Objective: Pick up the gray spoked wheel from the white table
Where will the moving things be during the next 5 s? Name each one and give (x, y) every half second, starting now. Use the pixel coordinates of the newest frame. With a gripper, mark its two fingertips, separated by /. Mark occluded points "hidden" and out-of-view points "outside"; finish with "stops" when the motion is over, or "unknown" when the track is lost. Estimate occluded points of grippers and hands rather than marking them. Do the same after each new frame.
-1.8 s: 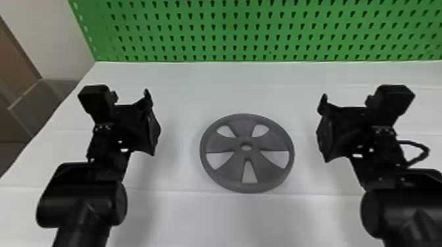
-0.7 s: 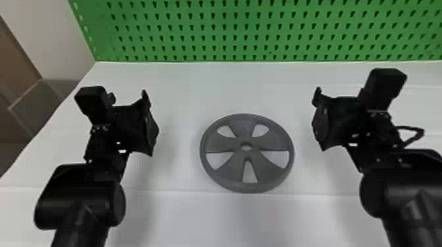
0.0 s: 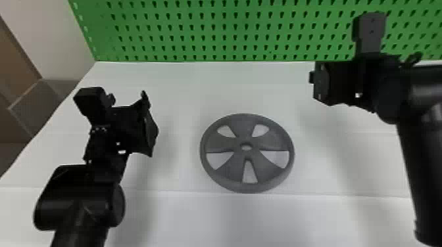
robot's left gripper: (117, 95)/(146, 93) (121, 94)/(150, 93) (123, 92)/(152, 92) (127, 88)/(156, 89) (130, 86)/(159, 87) (132, 85)/(161, 87) (133, 86)/(162, 88) (135, 84)/(164, 87) (137, 85)/(166, 88) stops
robot's right gripper: (314, 76)/(353, 74) (310, 85)/(347, 84) (311, 101)/(347, 100) (314, 123)/(348, 121) (318, 133)/(351, 131) (320, 138)/(354, 134) (317, 144)/(351, 139) (312, 148)/(345, 143) (305, 149)/(338, 149) (294, 148)/(327, 149) (281, 148)/(313, 150)

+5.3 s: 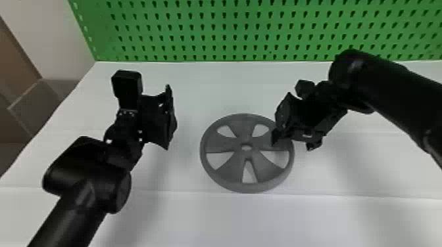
gray spoked wheel: (247, 152) (247, 152) (247, 152) (247, 152) (247, 152) (247, 152) (248, 153) (250, 156) (252, 154) (256, 144) (259, 135)
robot's right gripper: (274, 146)/(306, 150) (275, 150)/(308, 153) (273, 157)/(304, 160) (275, 158)/(308, 160) (277, 159)/(302, 160) (282, 157)/(302, 158) (285, 158)/(300, 158) (292, 158)/(296, 158) (292, 158)/(296, 158) (293, 156)/(297, 156) (301, 135)/(305, 134)

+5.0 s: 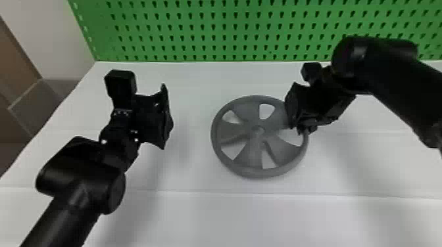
gray spoked wheel: (259, 135) (261, 102) (262, 75) (275, 61) (292, 49) (294, 54) (294, 64) (293, 73) (292, 76) stops
robot's left gripper: (136, 84)/(165, 87) (130, 84)/(159, 87) (122, 85)/(152, 86) (117, 83)/(148, 83) (113, 77)/(144, 77) (112, 77)/(143, 77) (110, 77)/(141, 77) (111, 80)/(143, 81) stops
robot's right gripper: (301, 135)/(305, 134) (302, 106)/(306, 106) (304, 78)/(308, 78) (320, 58)/(324, 58) (341, 49)/(345, 49) (355, 51)/(360, 51) (346, 70)/(351, 70) (346, 77)/(351, 77) (344, 78)/(349, 78) stops

